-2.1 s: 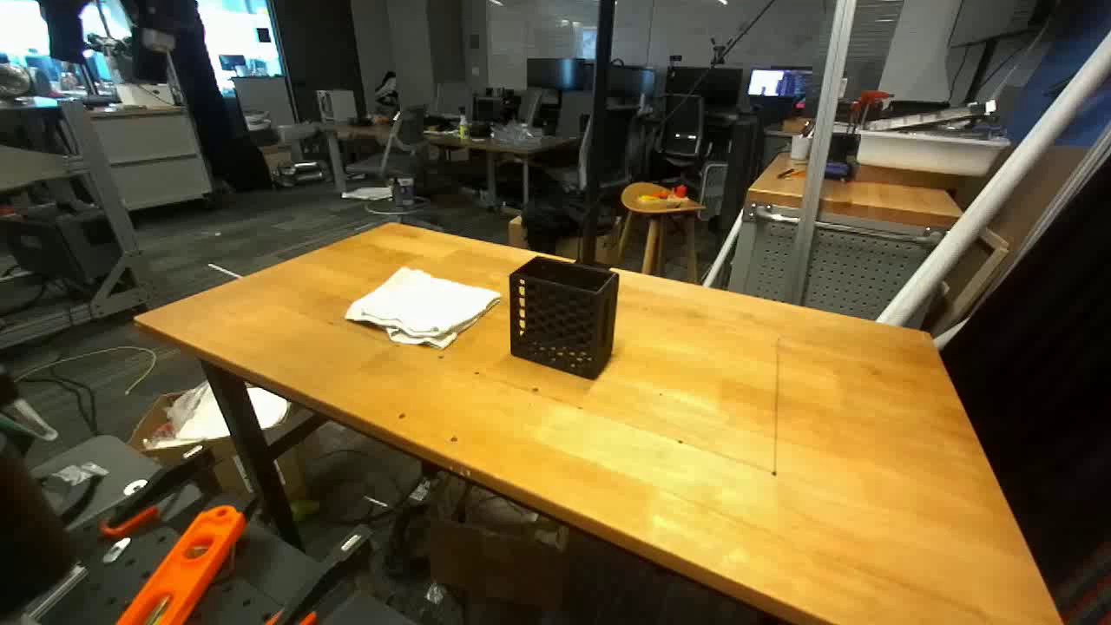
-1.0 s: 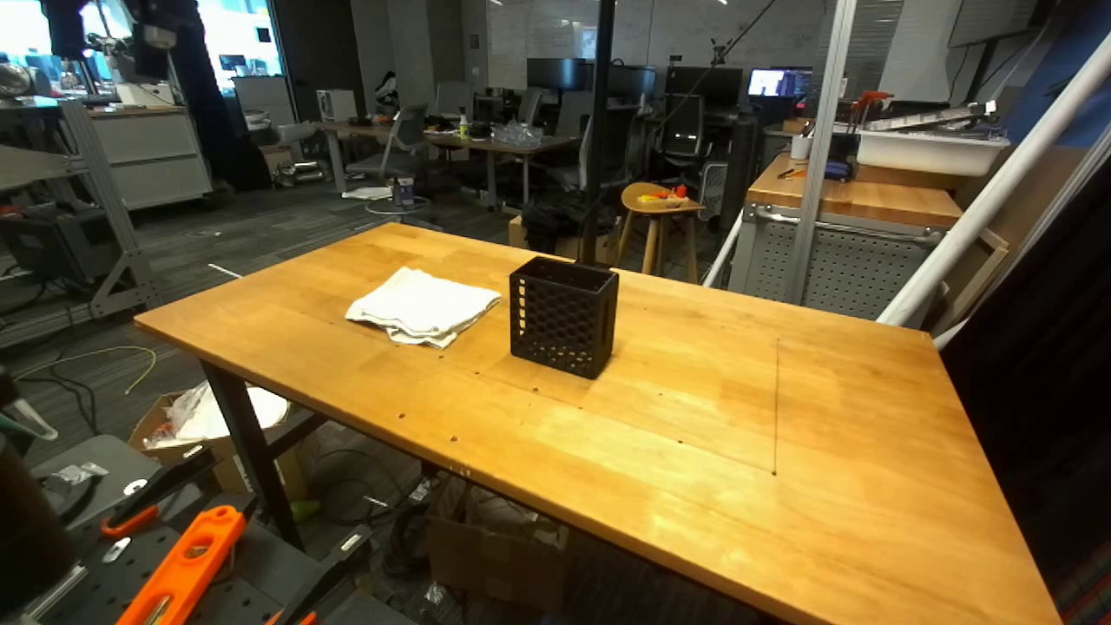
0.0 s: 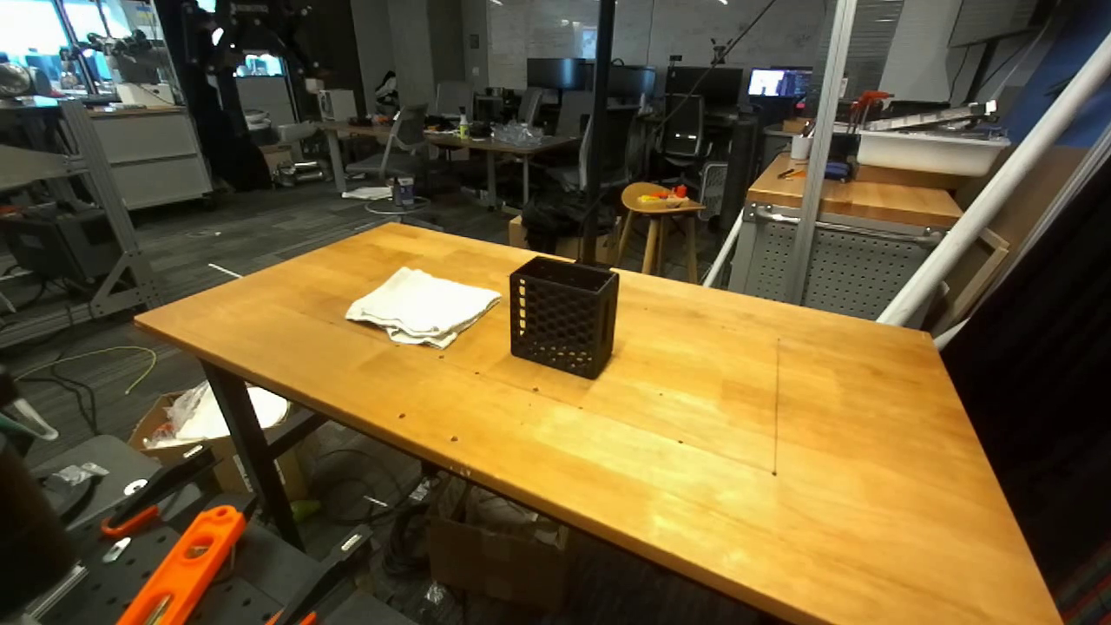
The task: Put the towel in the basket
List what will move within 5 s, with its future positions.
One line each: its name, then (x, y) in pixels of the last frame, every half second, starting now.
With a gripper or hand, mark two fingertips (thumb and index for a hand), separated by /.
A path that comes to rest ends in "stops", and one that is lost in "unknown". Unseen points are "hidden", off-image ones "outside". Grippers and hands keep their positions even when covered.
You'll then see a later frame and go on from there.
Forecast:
white towel: (422, 307) (422, 307) (422, 307) (422, 307) (422, 307) (422, 307) (424, 308) (426, 310) (427, 306) (427, 294) (432, 269)
white VR controller: hidden (2, 191) (14, 227) (23, 269) (34, 310) (46, 351) (39, 350) (28, 339) (21, 332) hidden hidden
human hand: outside (5, 194)/(21, 191) (19, 232)/(50, 218) (28, 273)/(66, 257) (39, 314)/(78, 299) (50, 356)/(88, 341) (43, 356)/(81, 342) (33, 346)/(69, 333) (21, 320)/(52, 311) (9, 270)/(26, 269) (4, 228)/(17, 230)
gripper: (311, 114)/(239, 112) (390, 128)/(323, 132) (429, 151)/(370, 158) (447, 187)/(393, 194) (458, 228)/(407, 236) (460, 277)/(412, 283) (462, 304)/(415, 309) (453, 311)/(428, 314) (438, 307)/(437, 307) (437, 287)/(433, 287) (426, 251)/(422, 251)

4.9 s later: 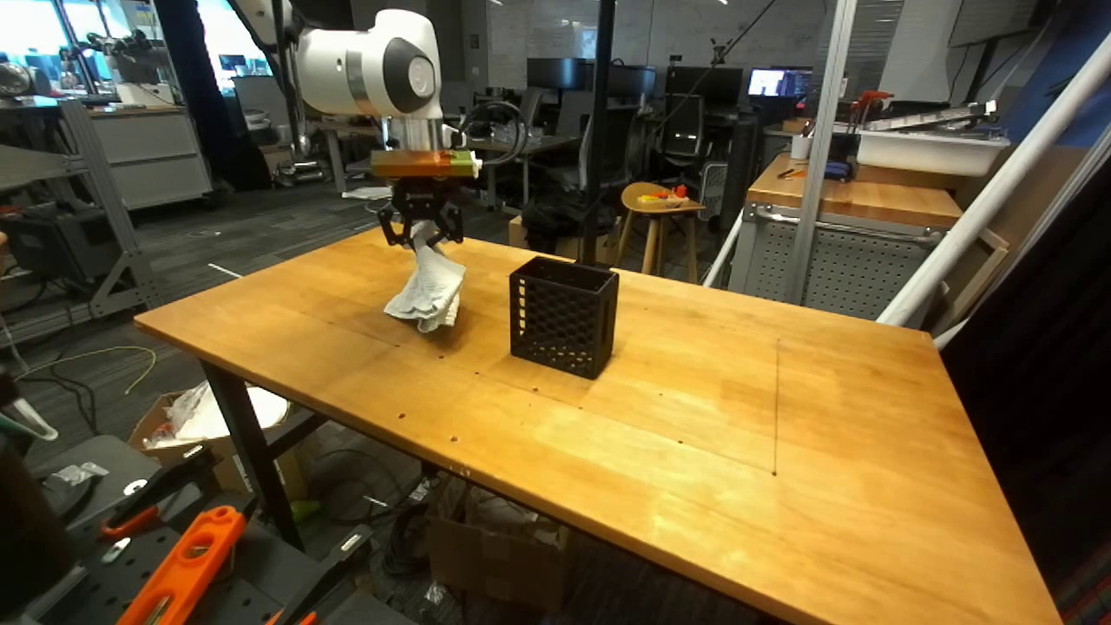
white towel: (427, 285) (449, 230) (508, 213) (546, 219) (578, 219) (560, 246) (547, 263) (542, 282) (538, 293) (518, 291) (539, 299)
white VR controller: hidden (11, 214) (56, 225) (107, 220) (122, 238) (110, 253) (104, 280) (99, 305) (82, 325) (82, 316) (78, 287)
human hand: (0, 233)/(7, 238) (17, 218)/(46, 213) (59, 225)/(107, 224) (110, 220)/(154, 215) (123, 238)/(165, 236) (107, 256)/(153, 255) (99, 287)/(149, 284) (91, 314)/(146, 309) (73, 333)/(127, 332) (73, 325)/(131, 321) (73, 294)/(137, 286)
gripper: (428, 264)/(423, 264) (443, 212)/(438, 213) (510, 198)/(504, 198) (547, 201)/(541, 201) (582, 201)/(576, 202) (570, 228)/(565, 227) (550, 236)/(545, 235) (543, 265)/(538, 264) (526, 288)/(521, 286) (501, 288)/(496, 287) (524, 290)/(518, 288)

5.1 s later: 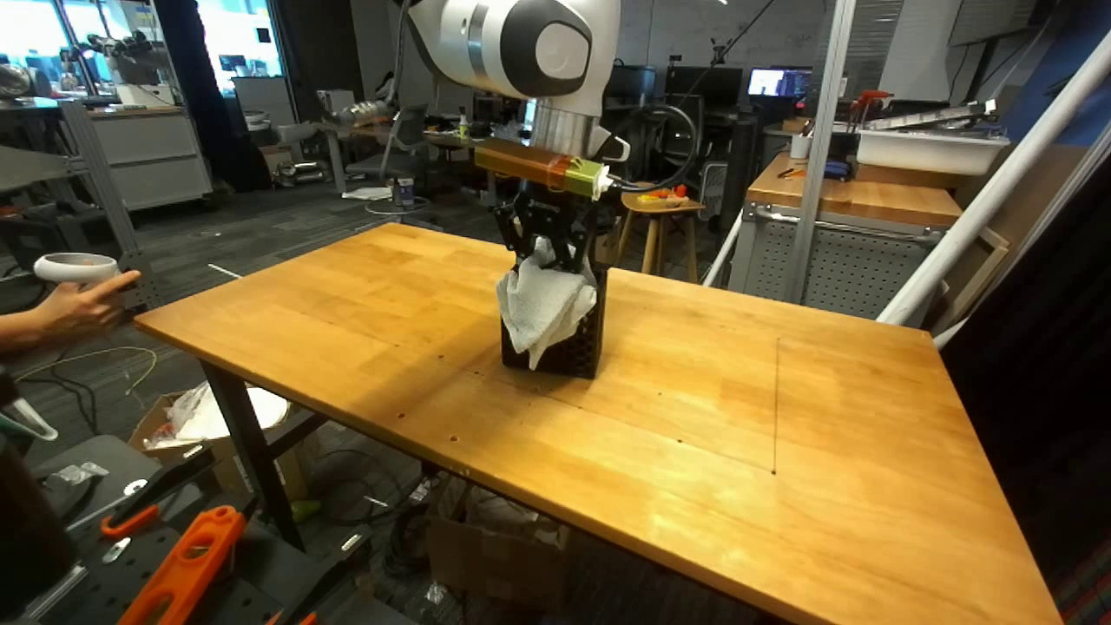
white towel: (547, 302) (552, 300) (552, 300) (552, 300) (552, 300) (552, 301) (552, 302) (537, 302) (491, 299) (465, 304) (464, 307)
black mesh basket: (554, 318) (555, 319) (555, 319) (555, 319) (555, 319) (555, 319) (555, 319) (541, 317) (491, 315) (467, 322) (464, 326)
white VR controller: (76, 278) (61, 262) (57, 240) (80, 244) (102, 248) (107, 271) (111, 307) (68, 345) (26, 356) (15, 317) (12, 260)
human hand: (73, 285)/(139, 274) (54, 269)/(123, 263) (54, 246)/(113, 243) (78, 250)/(131, 245) (102, 254)/(149, 246) (105, 278)/(153, 270) (108, 316)/(155, 307) (60, 354)/(113, 349) (23, 375)/(72, 366) (14, 336)/(57, 322) (9, 271)/(49, 264)
gripper: (536, 290)/(526, 287) (557, 273)/(513, 261) (563, 245)/(499, 232) (572, 237)/(536, 233) (559, 233)/(559, 233) (556, 237)/(555, 237) (554, 266)/(553, 266) (524, 299)/(524, 299) (472, 322)/(472, 322) (451, 338)/(450, 338) (453, 306)/(452, 306)

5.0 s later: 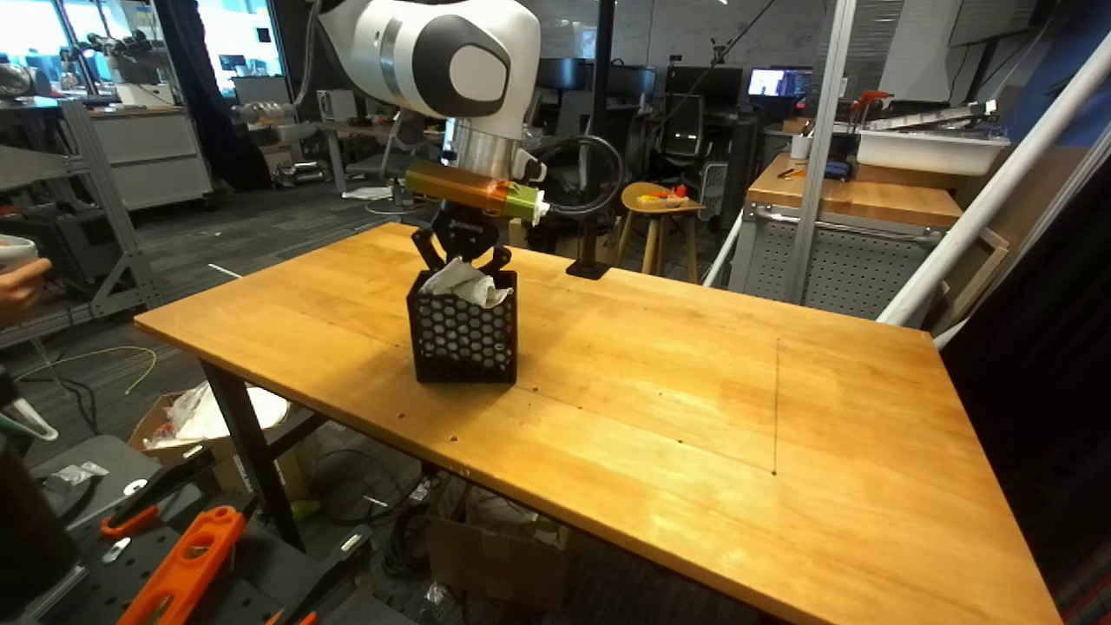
white towel: (464, 307) (464, 308) (464, 311) (464, 309) (464, 309) (463, 309) (462, 308) (459, 306) (448, 293) stops
white VR controller: (12, 260) (6, 255) (9, 255) (11, 257) (16, 287) (19, 299) (16, 283) (14, 268) (14, 278) (28, 281) (33, 299)
human hand: (9, 271)/(49, 264) (4, 267)/(32, 263) (5, 266)/(43, 259) (9, 270)/(51, 259) (18, 302)/(63, 287) (21, 313)/(66, 301) (17, 297)/(59, 284) (14, 282)/(52, 268) (14, 292)/(52, 278) (23, 292)/(75, 280) (26, 312)/(84, 304)
gripper: (453, 306)/(452, 306) (458, 262)/(457, 262) (459, 266)/(456, 266) (490, 263)/(444, 257) (499, 261)/(425, 250) (495, 285)/(422, 273) (478, 300)/(435, 293) (451, 282)/(446, 282) (437, 259)/(433, 259) (437, 266)/(433, 266) (450, 268)/(446, 267)

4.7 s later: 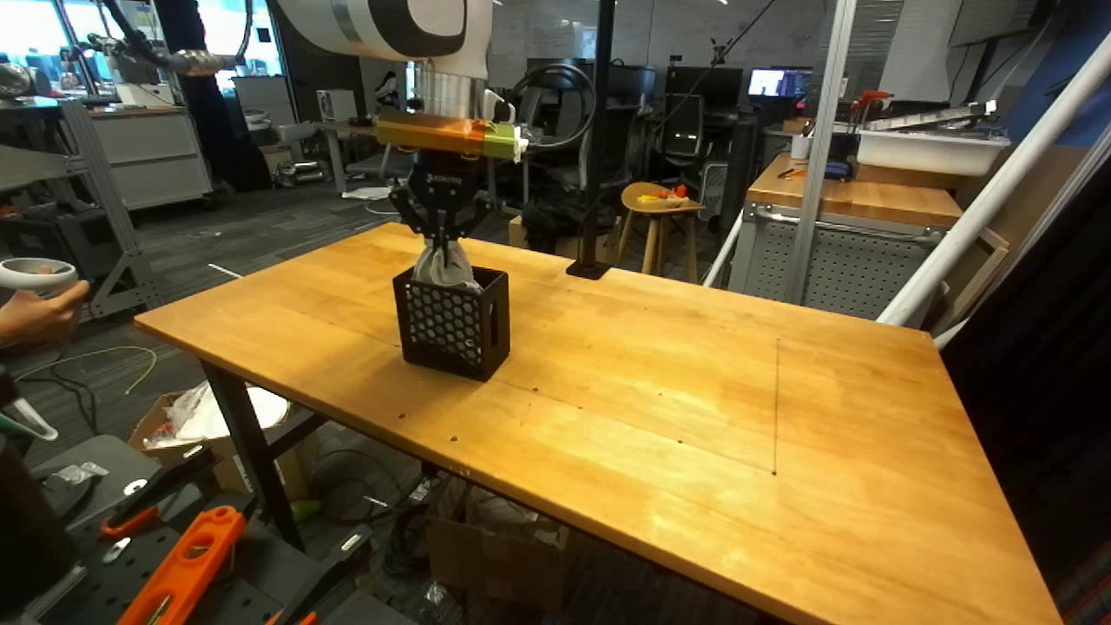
white towel: (444, 293) (444, 300) (444, 318) (435, 326) stops
white VR controller: (36, 283) (31, 314) (23, 356) (20, 368) (18, 372) (15, 366) (12, 359) hidden hidden (4, 251) (7, 272)
human hand: (30, 295)/(87, 285) (22, 328)/(81, 321) (19, 375)/(66, 365) (18, 387)/(63, 375) (16, 392)/(59, 380) (13, 385)/(54, 375) (10, 379)/(49, 370) (3, 307)/(30, 303) outside (4, 262)/(27, 260) (6, 285)/(37, 279)
gripper: (444, 266)/(440, 266) (449, 277)/(445, 276) (444, 306)/(440, 305) (418, 338)/(415, 337) (416, 339)/(412, 338) (416, 340)/(413, 339) (417, 341)/(414, 340) (426, 338)/(418, 336) (444, 304)/(398, 292) (451, 269)/(398, 259) (432, 261)/(418, 259)

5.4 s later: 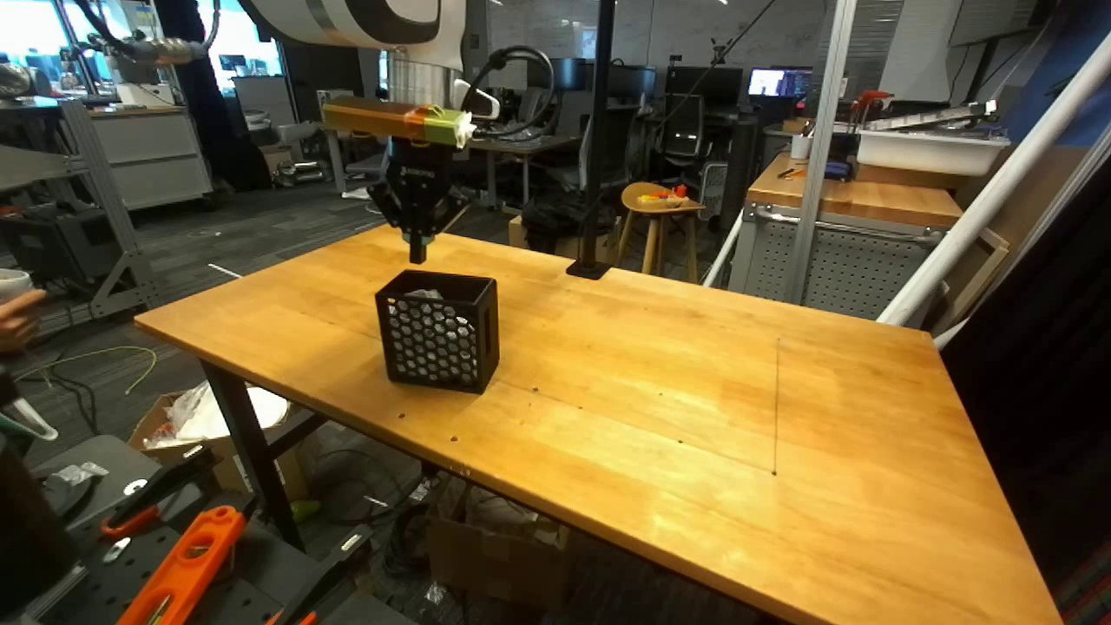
white towel: (434, 333) (434, 334) (434, 340) (433, 344) (431, 344) (429, 349) (428, 354) stops
white VR controller: (10, 288) (14, 322) (13, 361) (9, 387) hidden hidden hidden hidden hidden hidden hidden
human hand: (9, 304)/(45, 293) (12, 337)/(51, 325) (10, 379)/(49, 369) (5, 406)/(38, 403) outside outside outside outside outside outside outside
gripper: (420, 263)/(420, 263) (427, 289)/(426, 289) (432, 322)/(431, 322) (430, 338)/(430, 338) (427, 341)/(426, 340) (422, 339)/(421, 339) (422, 340)/(422, 340) (419, 314)/(418, 314) (406, 258)/(405, 258) (382, 212)/(381, 212) (379, 198)/(364, 195)

